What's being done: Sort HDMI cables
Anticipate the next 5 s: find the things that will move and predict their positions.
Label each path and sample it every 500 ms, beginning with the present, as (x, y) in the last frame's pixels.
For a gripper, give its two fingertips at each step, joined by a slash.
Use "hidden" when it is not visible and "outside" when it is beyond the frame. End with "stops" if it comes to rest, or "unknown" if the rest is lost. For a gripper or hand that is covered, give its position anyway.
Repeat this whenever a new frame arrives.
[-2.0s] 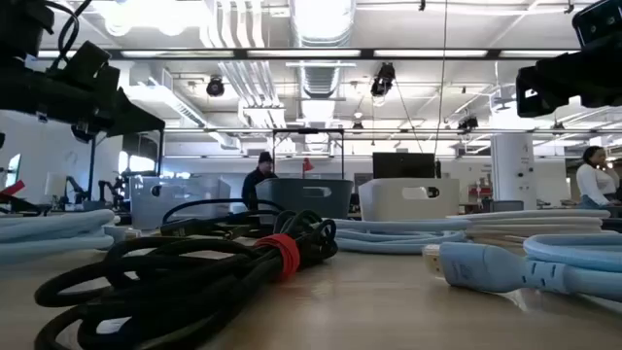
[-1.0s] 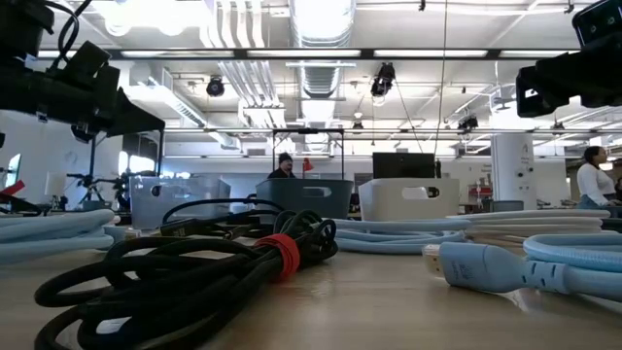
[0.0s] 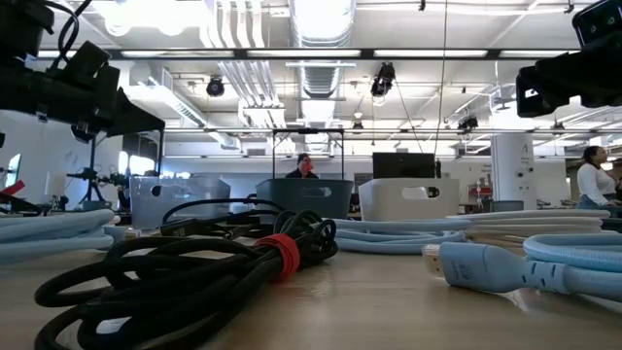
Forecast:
robot's left gripper: (161, 132)/(161, 132) (161, 132)/(161, 132) (161, 132)/(161, 132) (161, 132)/(161, 132) (161, 132)/(161, 132) (161, 132)/(161, 132) (161, 132)/(161, 132) (173, 86)/(173, 85) (198, 93)/(198, 87) (231, 150)/(234, 148) (238, 212)/(241, 216)
robot's right gripper: (535, 69)/(523, 74) (534, 69)/(523, 74) (535, 69)/(523, 74) (535, 69)/(523, 74) (534, 69)/(523, 74) (534, 61)/(522, 66) (529, 14)/(520, 20) (504, 9)/(499, 15) (478, 36)/(474, 49) (449, 42)/(448, 56) (424, 38)/(426, 49)

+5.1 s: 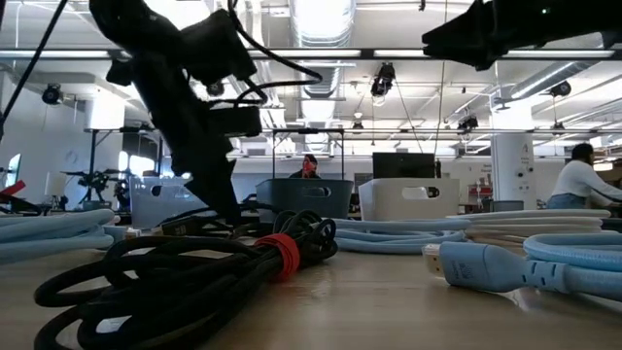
loosely coiled black cable: (224, 222) (224, 222) (234, 186) (205, 136) (184, 164) (185, 200) (188, 207) stops
white bin: (409, 202) (409, 202) (409, 202) (409, 202) (409, 202) (409, 202) (421, 197) (437, 192) (434, 201) stops
robot's left gripper: (235, 219)/(237, 224) (230, 242)/(230, 246) (243, 180)/(243, 180) (205, 119)/(206, 119) (194, 170)/(195, 170) (196, 200)/(204, 202) (202, 155)/(210, 155) (208, 149)/(216, 149) (209, 160)/(217, 161) stops
robot's right gripper: (420, 43)/(421, 53) (397, 48)/(400, 55) (409, 89)/(412, 93) (421, 141)/(427, 143) (426, 166)/(431, 164) (426, 166)/(431, 163) (454, 187)/(458, 182) (456, 189)/(459, 183) (487, 192)/(489, 184) (491, 197)/(493, 191) (502, 219)/(501, 212)

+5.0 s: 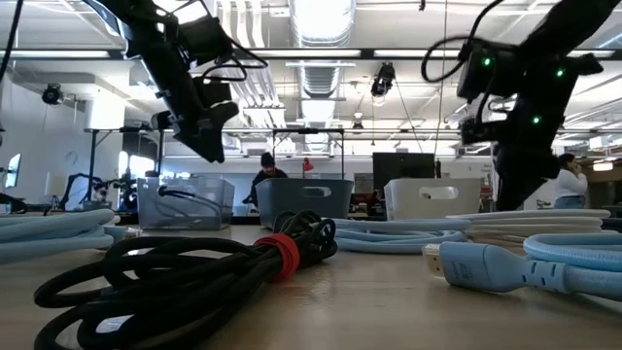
small black cable bundle: hidden hidden hidden hidden (331, 107) (283, 130) (277, 129) (274, 123) (270, 116) (236, 130) (202, 144)
robot's left gripper: (211, 159)/(219, 160) (212, 158)/(219, 160) (213, 159)/(219, 160) (225, 159)/(229, 159) (278, 122)/(278, 115) (269, 134)/(271, 129) (260, 147)/(263, 143) (270, 125)/(271, 119) (270, 125)/(270, 123) (238, 150)/(239, 149) (184, 106)/(186, 106)
robot's right gripper: (502, 219)/(501, 212) (508, 239)/(506, 228) (517, 217)/(517, 217) (404, 126)/(404, 126) (321, 90)/(322, 91) (264, 113)/(264, 114) (266, 108)/(266, 109) (260, 97)/(261, 98) (260, 100)/(262, 103) (292, 129)/(299, 132) (298, 131)/(306, 134)

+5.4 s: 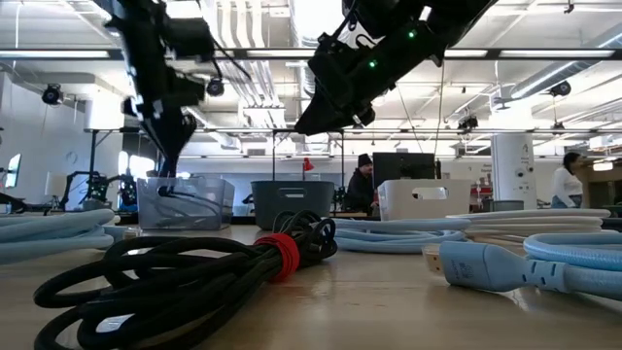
small black cable bundle: (175, 156) (188, 189) (185, 208) (185, 208) (185, 208) (185, 208) (185, 208) (185, 208) (185, 208) (185, 208) hidden
black cable with red strap: (187, 280) (187, 280) (187, 280) (187, 280) (183, 281) (166, 283) (155, 286) (155, 286) (152, 287) (147, 269) (144, 222)
robot's left gripper: (168, 156)/(169, 156) (179, 193)/(181, 195) (176, 163)/(179, 166) (194, 117)/(198, 115) (201, 127)/(205, 124) (201, 128)/(204, 125) (201, 128)/(204, 125) (204, 126)/(206, 122) (210, 122)/(213, 118) (210, 123)/(212, 120) (209, 135)/(211, 131)
robot's right gripper: (297, 130)/(306, 133) (302, 137)/(310, 139) (314, 138)/(319, 143) (330, 131)/(315, 144) (317, 162)/(296, 171) (307, 231)/(291, 236) (286, 211)/(286, 211) (275, 194)/(270, 197) (283, 203)/(266, 209) (290, 241)/(277, 244) (267, 207)/(267, 207)

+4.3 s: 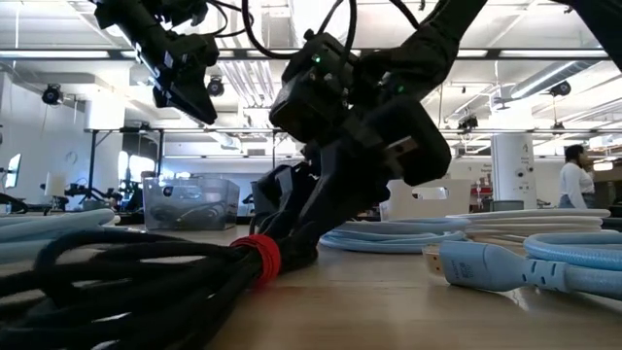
black cable with red strap: (148, 288) (145, 241) (173, 191) (193, 149) (208, 140) (212, 144) (212, 140) (212, 134) (213, 137) (212, 143) (203, 154)
robot's left gripper: (210, 122)/(213, 119) (207, 133)/(209, 129) (218, 136)/(220, 128) (220, 150)/(220, 140) (224, 137)/(224, 126) (226, 141)/(226, 132) (232, 139)/(231, 131) (243, 127)/(242, 117) (244, 126)/(244, 125) (238, 134)/(239, 132) (221, 111)/(223, 110)
robot's right gripper: (293, 240)/(274, 246) (279, 237)/(279, 238) (255, 157)/(255, 157) (264, 109)/(264, 109) (270, 119)/(270, 119) (268, 114)/(268, 114) (261, 103)/(262, 103) (258, 95)/(258, 95) (257, 95)/(259, 95) (277, 121)/(283, 117) (288, 139)/(296, 136)

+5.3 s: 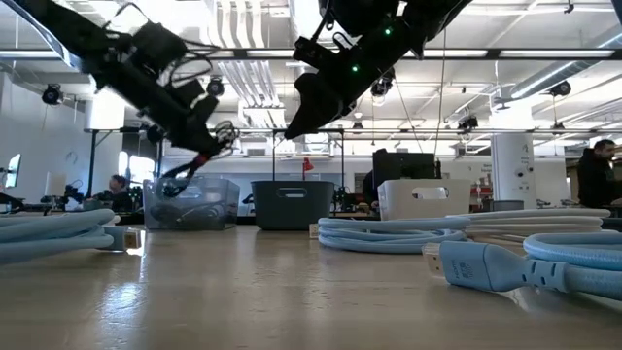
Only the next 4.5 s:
black cable with red strap: (197, 161) (204, 188) (204, 188) (201, 192) (198, 197) (195, 201) stops
robot's left gripper: (214, 151)/(216, 151) (214, 166)/(222, 166) (206, 165)/(214, 167) (197, 196)/(204, 200) (191, 177)/(195, 178) (198, 185)/(206, 188) (225, 130)/(225, 125) (139, 193)/(124, 192) (124, 211)/(109, 211) (128, 203)/(112, 203)

